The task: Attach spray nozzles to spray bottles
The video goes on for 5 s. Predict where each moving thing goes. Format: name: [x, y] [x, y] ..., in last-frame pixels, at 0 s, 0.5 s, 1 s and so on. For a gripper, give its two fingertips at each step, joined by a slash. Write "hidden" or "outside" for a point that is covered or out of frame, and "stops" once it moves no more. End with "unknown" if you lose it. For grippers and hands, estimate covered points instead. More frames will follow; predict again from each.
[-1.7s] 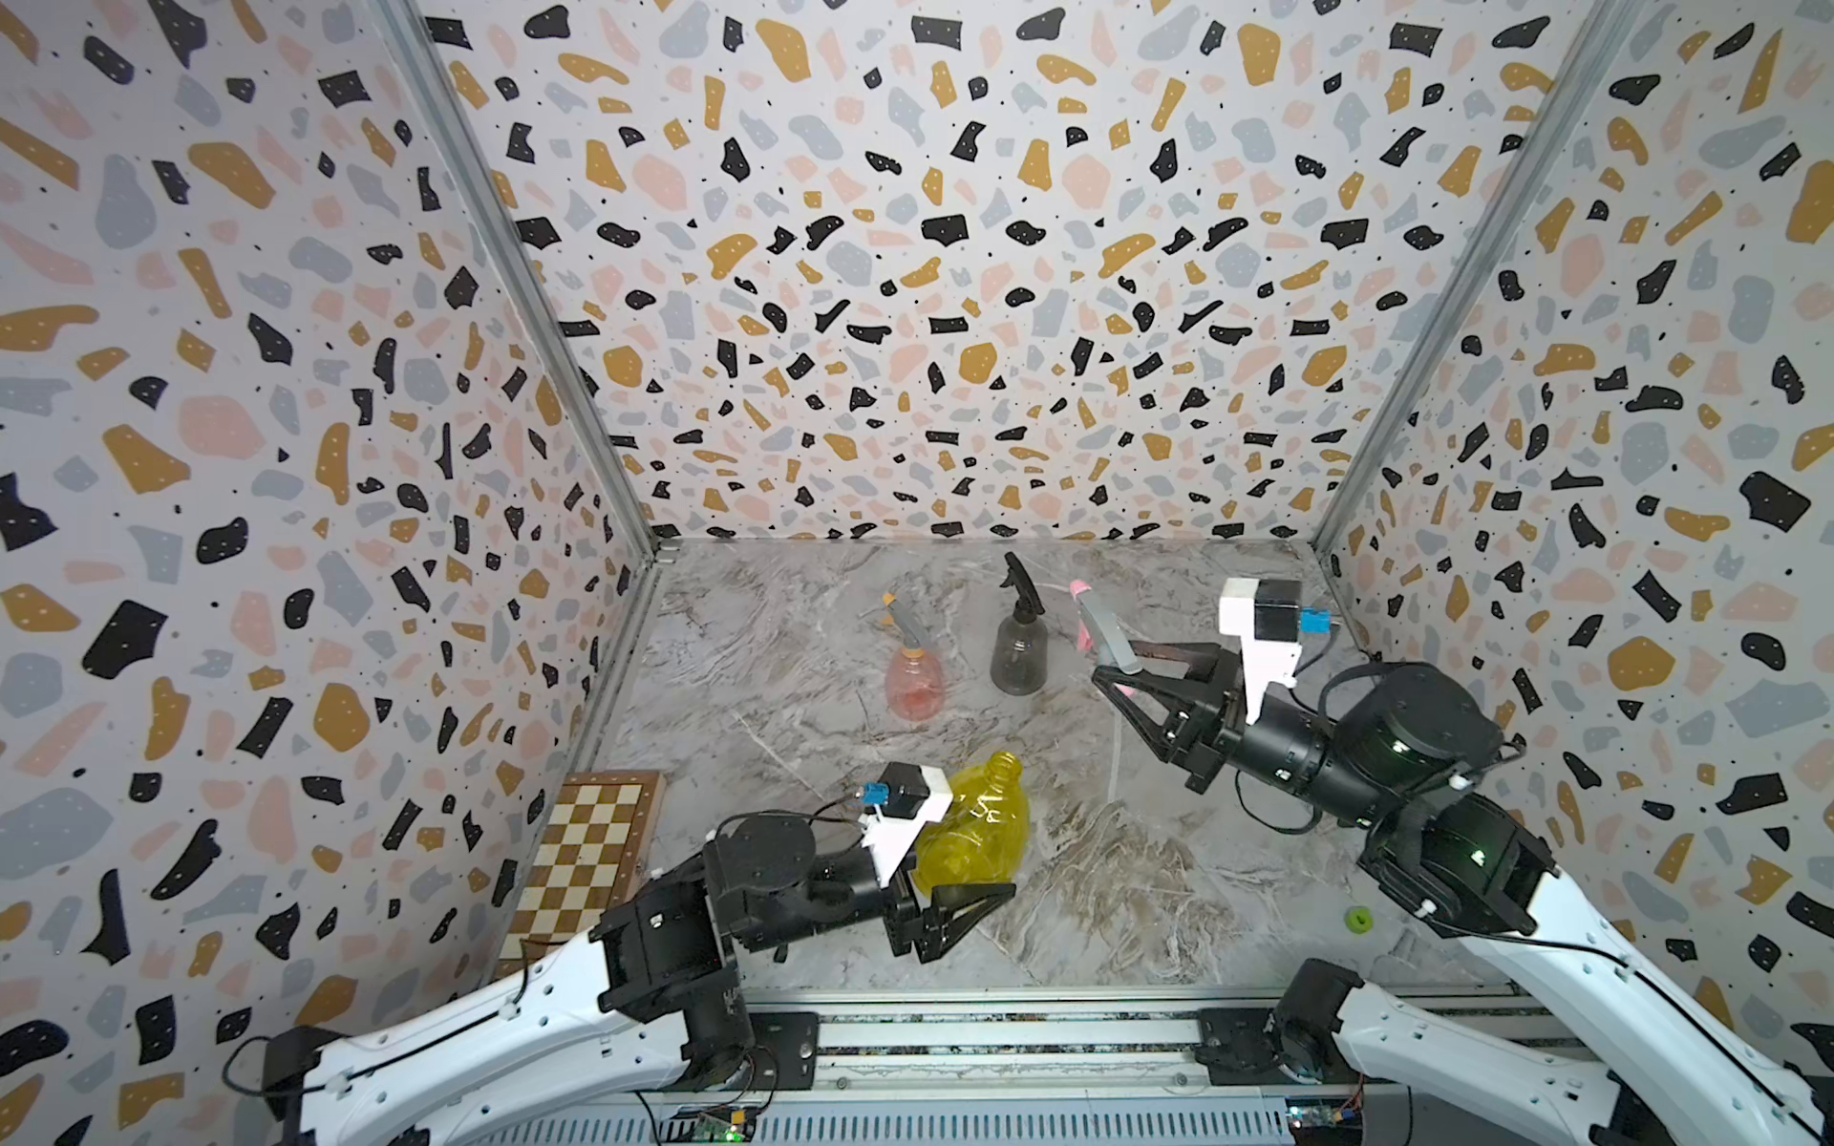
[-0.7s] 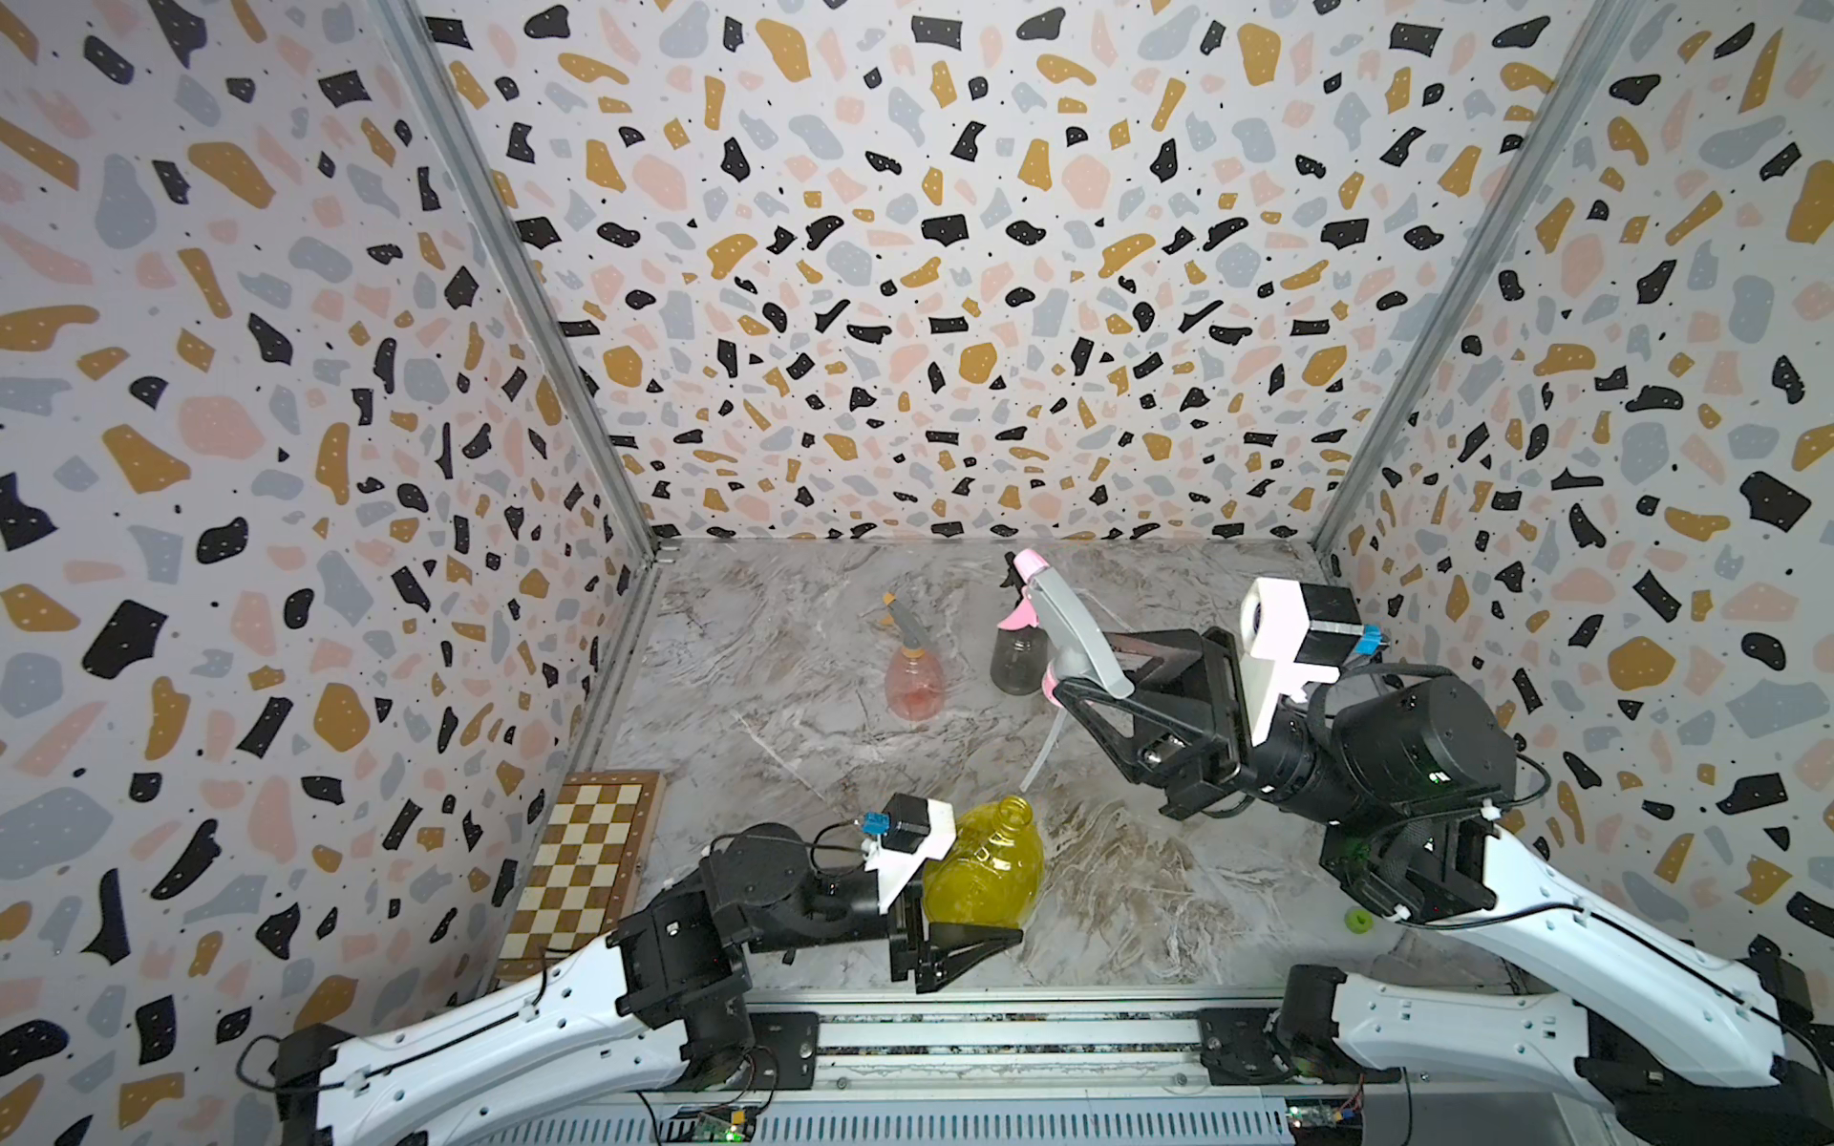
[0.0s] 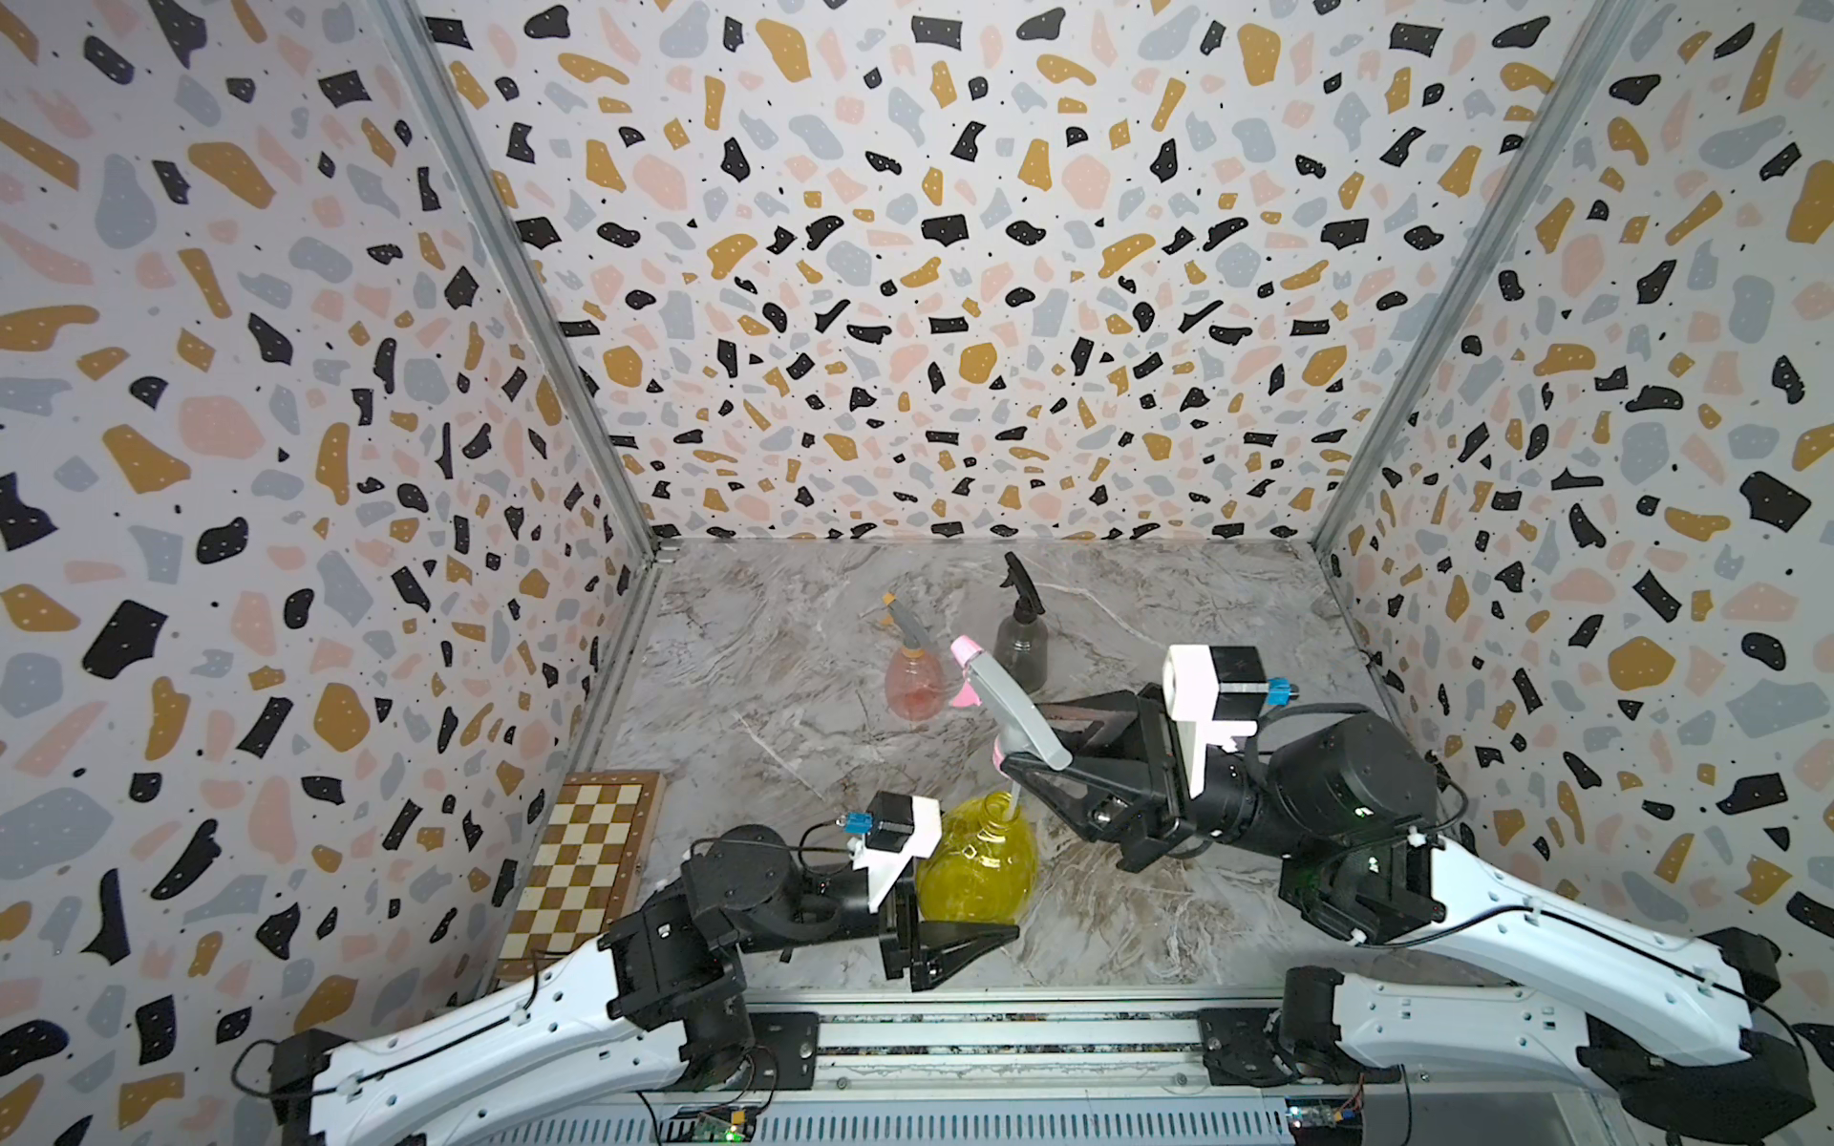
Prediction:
yellow translucent bottle: [977, 862] [972, 861] [967, 860] [960, 861] [946, 869] [938, 886] [938, 913] [937, 923] [939, 914] [938, 906] [937, 897]
grey and pink spray nozzle: [1006, 711] [997, 723] [987, 735] [980, 747] [978, 756] [981, 777] [990, 812] [1000, 827] stops
robot's left gripper: [1001, 842]/[1015, 930] [996, 828]/[1011, 917] [998, 831]/[1012, 921] [994, 831]/[1007, 921] [984, 835]/[996, 928] [983, 850]/[988, 950] [988, 882]/[980, 988] [986, 888]/[974, 997] [990, 879]/[986, 981] [987, 877]/[988, 974] [964, 872]/[972, 966]
robot's right gripper: [1020, 749]/[1019, 712] [1005, 787]/[1003, 752] [997, 783]/[996, 747] [991, 789]/[988, 752] [982, 824]/[979, 764] [1024, 864]/[1014, 761] [1053, 864]/[1044, 743] [1058, 869]/[1037, 754] [1029, 868]/[1008, 798] [1011, 812]/[1008, 795] [974, 807]/[973, 791]

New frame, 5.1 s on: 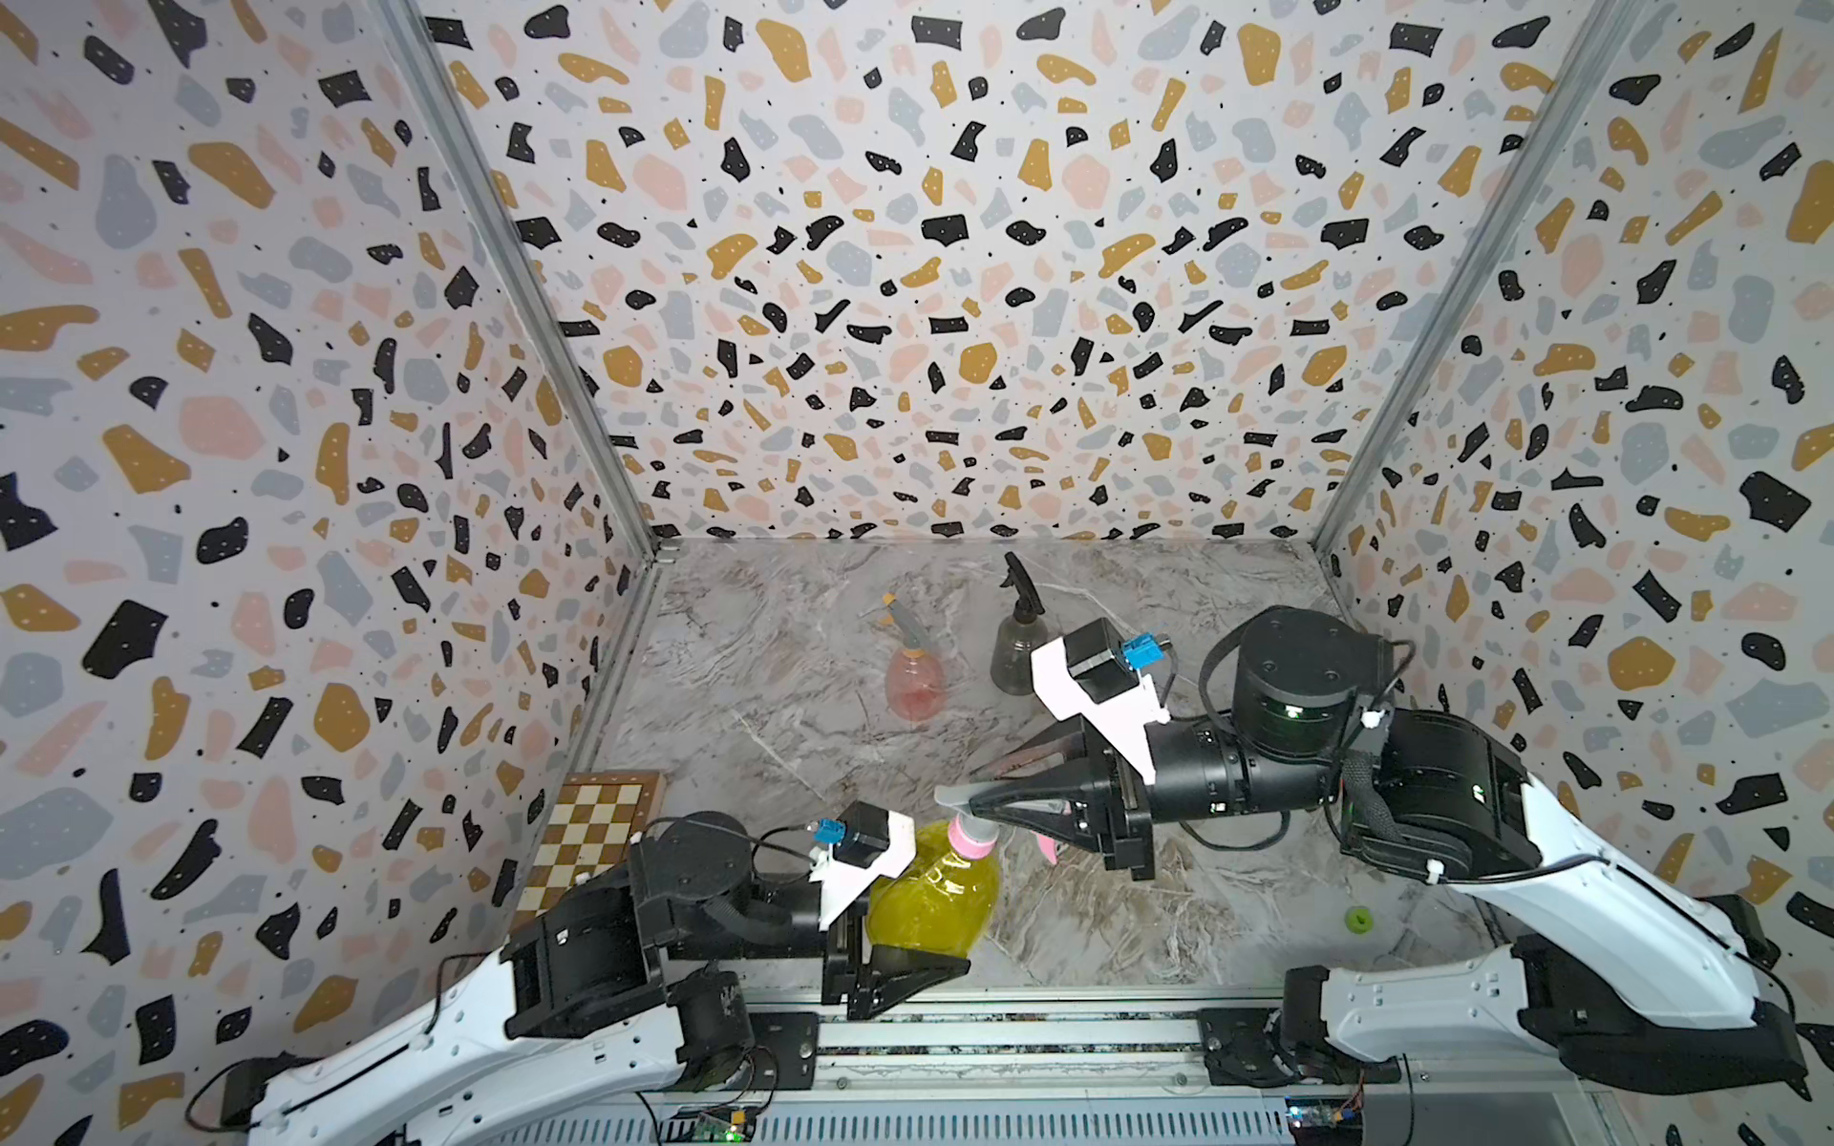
yellow translucent bottle: [934, 894] [924, 863] [917, 838] [915, 832] [914, 830] [920, 837] [926, 845] [928, 854] [928, 857] stops
grey and pink spray nozzle: [1003, 814] [993, 786] [983, 762] [970, 747] [960, 736] [963, 757] [966, 782] [954, 811] [949, 802] [961, 796] [966, 794]
robot's left gripper: [958, 867]/[970, 959] [927, 834]/[957, 912] [919, 819]/[956, 890] [928, 811]/[965, 881] [934, 801]/[971, 874] [949, 809]/[981, 887] [955, 812]/[985, 891] [963, 814]/[990, 896] [967, 814]/[992, 898] stops
robot's right gripper: [967, 806]/[967, 790] [948, 757]/[953, 748] [941, 733]/[950, 727] [926, 753]/[950, 734] [911, 771]/[951, 732] [902, 760]/[946, 718] [892, 774]/[944, 721] [879, 771]/[937, 704] [964, 750]/[1011, 682] [1040, 835]/[1066, 772] [994, 861]/[1021, 784]

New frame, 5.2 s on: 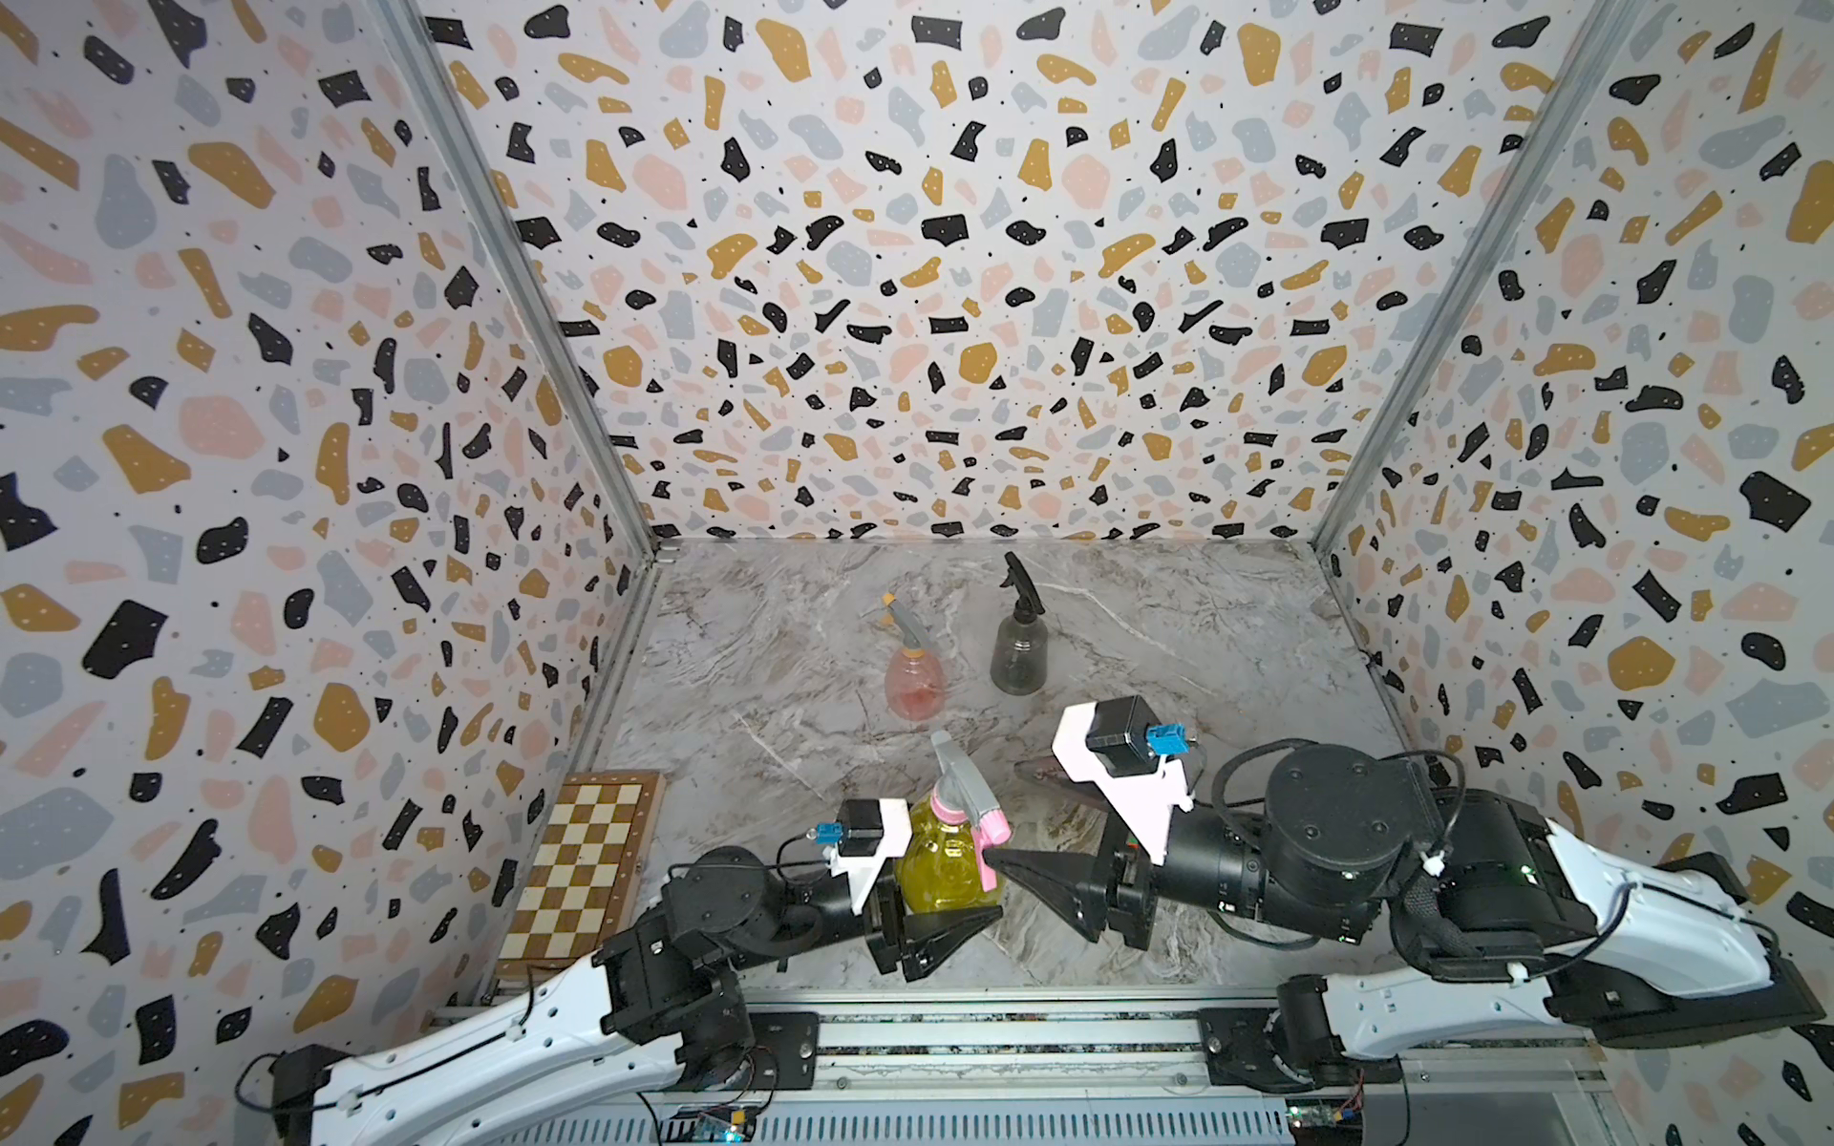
robot's right gripper: [989, 848]/[1018, 773] [982, 822]/[1014, 751] [972, 815]/[1003, 750] [965, 780]/[974, 765] [957, 780]/[966, 765] [957, 774]/[969, 758] [936, 781]/[961, 748] [942, 776]/[989, 706] [1083, 748]/[1120, 686] [998, 779]/[1032, 735] [957, 837]/[986, 791]

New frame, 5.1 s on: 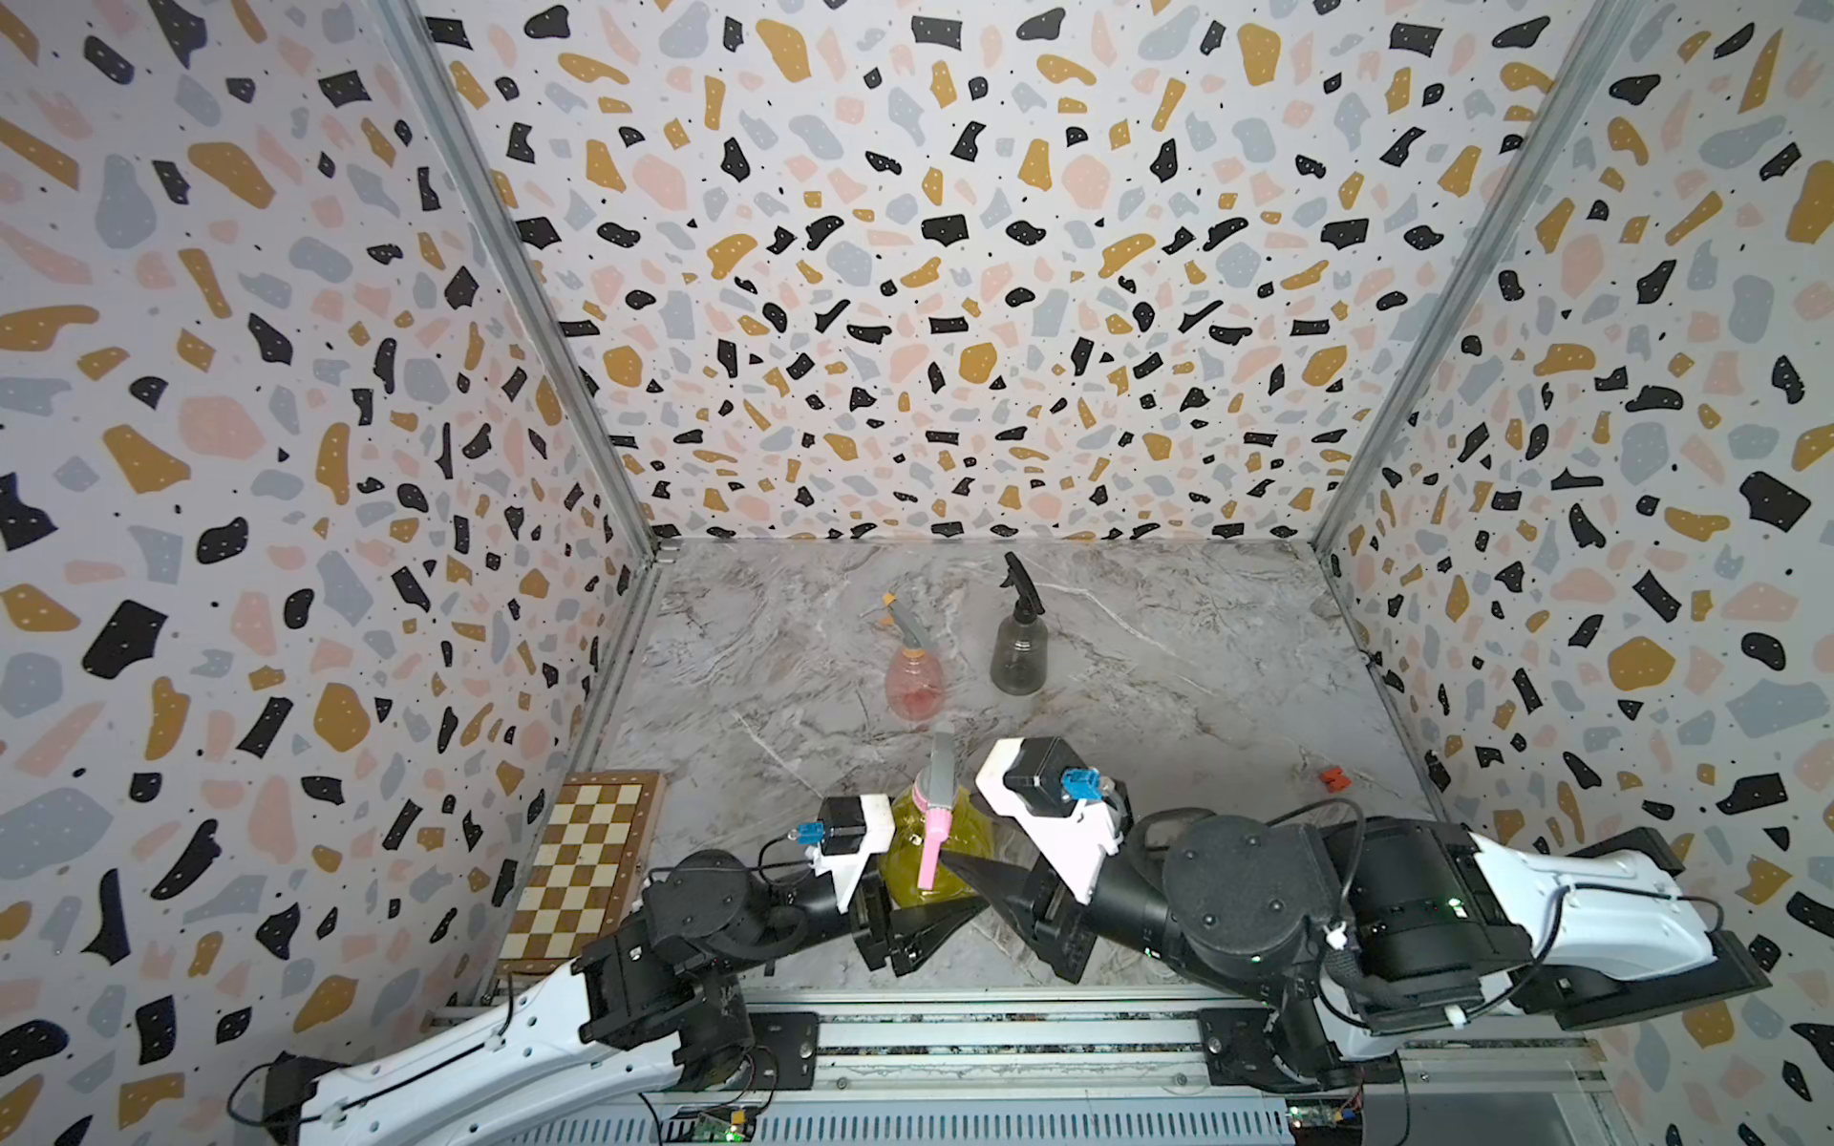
yellow translucent bottle: [934, 854] [952, 892] [966, 924] [966, 939] [967, 941] [966, 932] [958, 910] [951, 888] stops
grey and pink spray nozzle: [937, 802] [960, 841] [970, 869] [967, 875] [969, 875] [968, 866] [957, 841] [946, 817] [946, 804] [957, 809] [966, 819]
robot's left gripper: [961, 814]/[988, 896] [976, 847]/[991, 936] [1013, 908]/[997, 1009] [1013, 910]/[995, 1012] [1014, 910]/[997, 1011] [1014, 908]/[999, 1008] [1011, 898]/[1000, 998] [986, 853]/[995, 948] [968, 821]/[993, 907] [974, 839]/[992, 930] [983, 845]/[997, 939]
robot's right gripper: [947, 846]/[975, 798] [1049, 842]/[1070, 761] [1032, 915]/[1012, 825] [1014, 921]/[989, 840] [999, 911]/[979, 844] [993, 904]/[976, 848] [988, 892]/[977, 851] [972, 860]/[969, 820] [955, 832]/[964, 801] [973, 852]/[981, 817] [978, 859]/[985, 821]

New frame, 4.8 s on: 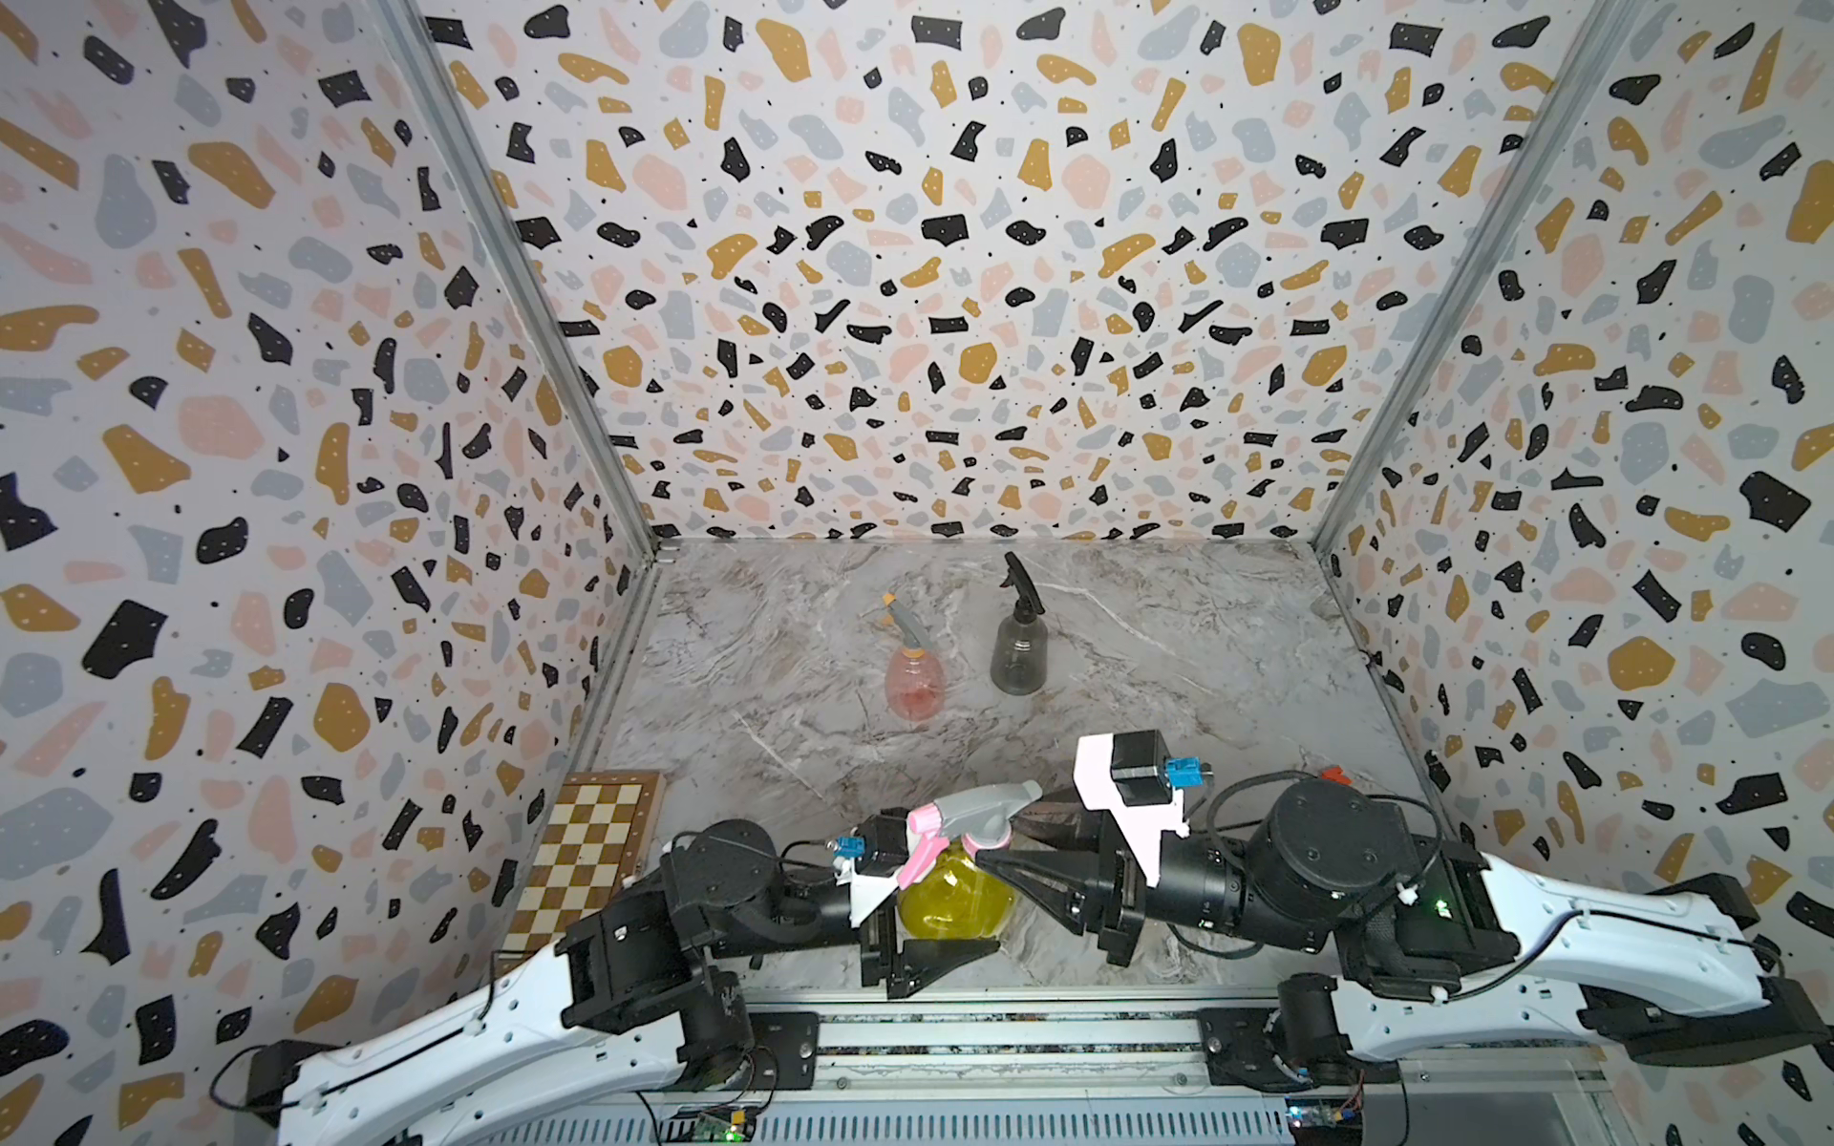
yellow translucent bottle: [954, 888] [954, 888] [954, 883] [944, 877] [951, 887] [961, 901] [968, 908] [962, 904] [958, 900] [947, 883] [940, 850]
grey and pink spray nozzle: [966, 819] [966, 819] [976, 849] [988, 867] [983, 876] [973, 868] [966, 847] [968, 832] [962, 830] [956, 810] [952, 770]
robot's left gripper: [983, 844]/[997, 937] [984, 846]/[998, 940] [985, 847]/[997, 942] [986, 842]/[998, 940] [994, 857]/[999, 958] [1004, 873]/[1003, 974] [1008, 876]/[1007, 975] [1002, 868]/[1004, 967] [996, 864]/[1000, 961] [980, 852]/[990, 948] [956, 805]/[986, 891]
robot's right gripper: [976, 858]/[984, 822] [980, 860]/[988, 820] [982, 867]/[992, 820] [987, 899]/[1003, 819] [985, 888]/[999, 789] [971, 882]/[988, 781] [976, 857]/[986, 794] [980, 836]/[985, 804] [986, 840]/[990, 809] [968, 833]/[972, 804] [954, 792]/[964, 769]

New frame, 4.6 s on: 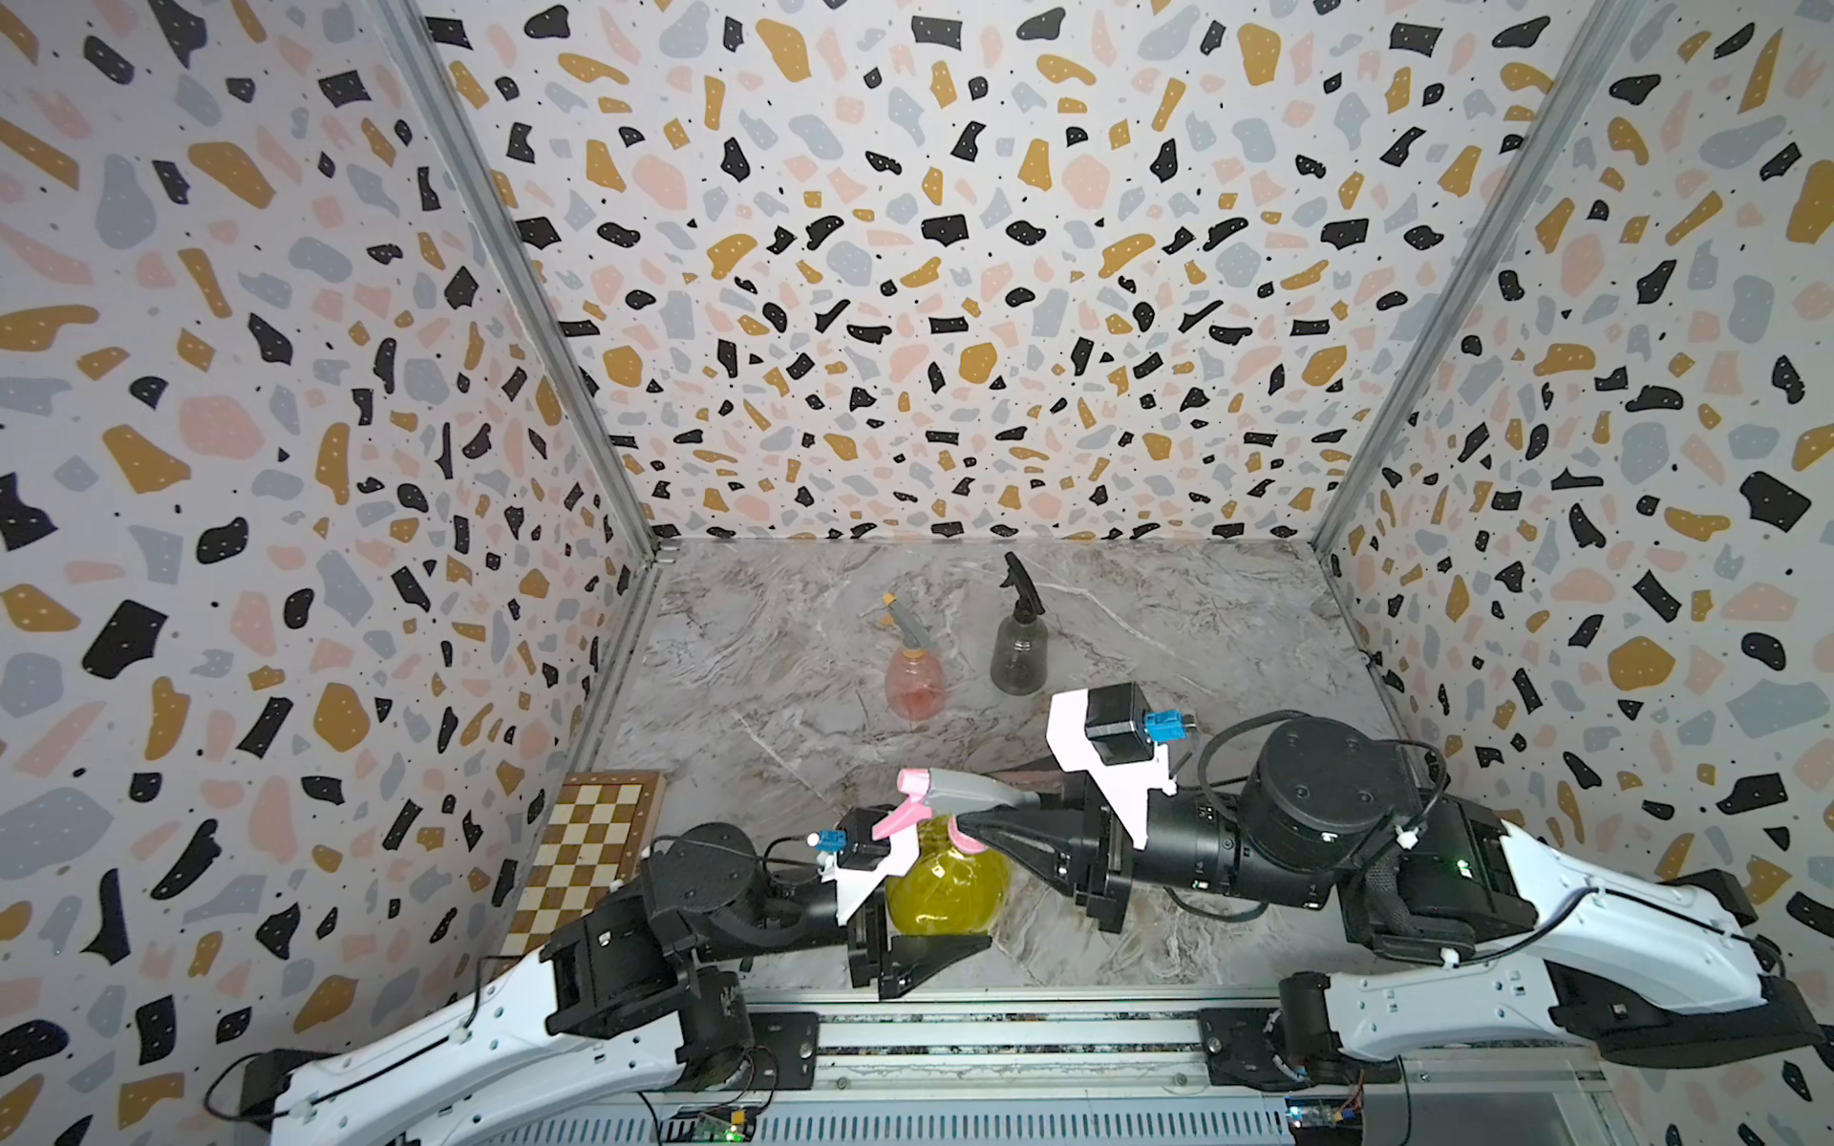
yellow translucent bottle: [943, 877] [939, 841] [934, 805] [932, 790] [935, 798] [934, 802] [925, 802] [935, 859] [943, 887] stops
grey and pink spray nozzle: [954, 802] [951, 758] [949, 713] [946, 693] [948, 700] [939, 698] [917, 695] [934, 760] [953, 796] [962, 805] [971, 805]
robot's left gripper: [972, 839]/[987, 933] [952, 797]/[985, 880] [936, 761]/[983, 830] [921, 741]/[977, 796] [929, 757]/[981, 816] [939, 764]/[988, 828] [928, 752]/[978, 816] [963, 811]/[986, 902] [988, 856]/[994, 956] stops
robot's right gripper: [963, 823]/[969, 795] [950, 787]/[961, 765] [942, 746]/[959, 734] [939, 722]/[959, 716] [945, 731]/[965, 722] [946, 740]/[970, 724] [924, 803]/[962, 758] [1040, 829]/[1047, 748] [993, 897]/[982, 815] [967, 900]/[955, 825] [966, 891]/[955, 827]

